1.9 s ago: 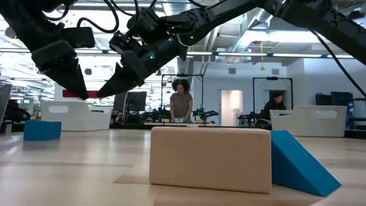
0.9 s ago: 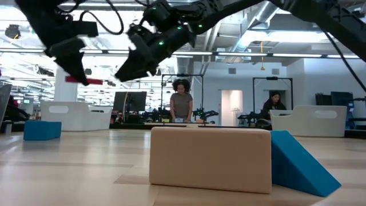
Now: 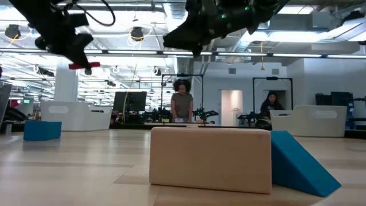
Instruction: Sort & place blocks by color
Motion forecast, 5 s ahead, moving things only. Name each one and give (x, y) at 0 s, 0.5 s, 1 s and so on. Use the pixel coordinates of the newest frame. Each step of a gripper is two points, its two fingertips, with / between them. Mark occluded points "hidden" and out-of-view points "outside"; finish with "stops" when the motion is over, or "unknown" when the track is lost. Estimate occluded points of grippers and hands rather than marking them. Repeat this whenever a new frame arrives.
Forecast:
robot's left gripper: (85, 68)/(88, 69) (78, 89)/(82, 91) (74, 104)/(80, 107) (74, 101)/(82, 104) (85, 79)/(92, 79) (87, 66)/(92, 64) (94, 45)/(98, 44) (99, 42)/(101, 40) (117, 33)/(114, 28) (127, 30)/(119, 22) (139, 33)/(129, 23)
robot's right gripper: (162, 39)/(163, 45) (164, 46)/(166, 53) (164, 46)/(166, 53) (166, 49)/(169, 57) (176, 26)/(181, 37) (210, 8)/(216, 19) (218, 19)/(225, 28) (218, 36)/(224, 45) (250, 86)/(253, 89) outside outside

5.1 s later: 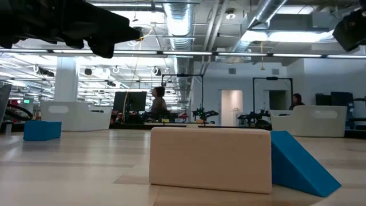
small red cube: hidden hidden hidden hidden hidden hidden (217, 96) (136, 84) (83, 86) (81, 89) (92, 94)
robot's left gripper: (139, 34)/(129, 24) (140, 36)/(130, 26) (140, 42)/(130, 32) (140, 42)/(130, 32) (140, 44)/(131, 35) (140, 46)/(133, 39) (126, 24)/(128, 18) (101, 17)/(103, 10) (89, 26)/(94, 22) (89, 26)/(93, 23) (90, 28)/(95, 25)
robot's right gripper: outside outside outside outside outside outside (248, 109)/(251, 114) (118, 78)/(126, 82) (74, 81)/(84, 85) (75, 85)/(84, 88) (85, 90)/(93, 94)

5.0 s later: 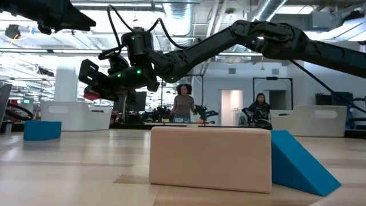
small red cube: (92, 94) (81, 90) (96, 63) (113, 29) hidden hidden (114, 1) (114, 1) (115, 1) (114, 6) (108, 31)
robot's left gripper: (90, 28)/(95, 25) (90, 28)/(94, 25) (85, 21)/(83, 14) (88, 16)/(85, 13) (97, 5)/(88, 5) outside outside outside outside (116, 4)/(116, 5) (104, 27)/(109, 29)
robot's right gripper: (85, 90)/(93, 94) (69, 90)/(78, 92) (87, 48)/(96, 55) (101, 14)/(107, 26) outside outside outside/(109, 1) outside outside/(110, 2) outside/(118, 15) outside/(164, 8)

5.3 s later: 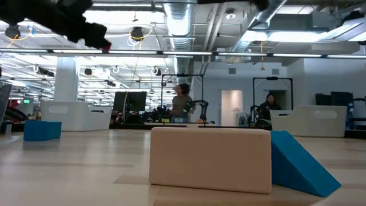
small red cube: (105, 46) hidden hidden hidden (90, 105) hidden hidden hidden hidden hidden hidden
robot's left gripper: (103, 43)/(108, 44) (91, 89)/(95, 90) (78, 114)/(84, 115) (84, 103)/(89, 104) (84, 113)/(90, 114) (82, 118)/(87, 118) (84, 105)/(92, 105) (124, 52)/(125, 44) (113, 50)/(107, 40) (117, 66)/(111, 60) (123, 53)/(117, 49)
robot's right gripper: outside/(198, 3) outside/(228, 5) outside/(228, 14) outside/(229, 15) outside/(231, 13) (226, 1)/(235, 18) (219, 23)/(231, 37) (210, 52)/(219, 62) (213, 61)/(224, 77) outside outside

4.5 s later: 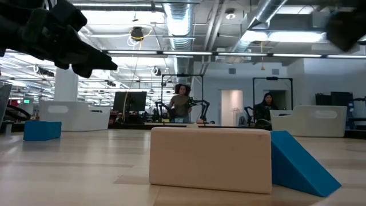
blue cylinder block: hidden hidden hidden hidden hidden (274, 116) (186, 66) (95, 57) (88, 48) (99, 36) (103, 31)
robot's left gripper: (117, 66)/(111, 60) (123, 53)/(117, 49) (123, 53)/(117, 51) (122, 55)/(116, 53) (122, 55)/(116, 53) (120, 36)/(112, 34) (120, 7)/outside outside (110, 1)/outside (98, 13)/(88, 4) (96, 10)/outside
robot's right gripper: outside outside outside outside outside (314, 145)/(293, 131) (175, 75)/(176, 76) (85, 57)/(95, 67) (52, 16)/(66, 30) (76, 31)/(88, 40) (94, 33)/(106, 38)

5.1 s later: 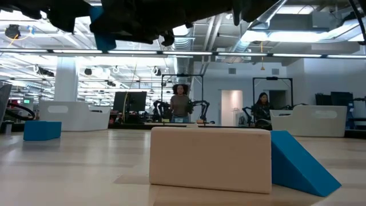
blue cylinder block: (103, 28) (102, 26) (102, 26) (101, 26) (101, 26) (105, 34) (78, 40) hidden hidden hidden hidden
robot's left gripper: (96, 10)/outside (108, 15)/(93, 3) (110, 16)/(101, 6) (116, 19)/(107, 10) (116, 18)/(110, 12) (119, 29)/(115, 25) (107, 43)/(104, 40) outside outside outside outside
robot's right gripper: (93, 29)/(105, 35) (93, 28)/(104, 32) (91, 27)/(103, 31) (89, 25)/(102, 30) (88, 24)/(101, 29) (90, 35)/(109, 43) (119, 80)/(138, 84) (137, 93)/(155, 94) (140, 97)/(158, 98) (140, 99)/(158, 100) (156, 90)/(170, 91)

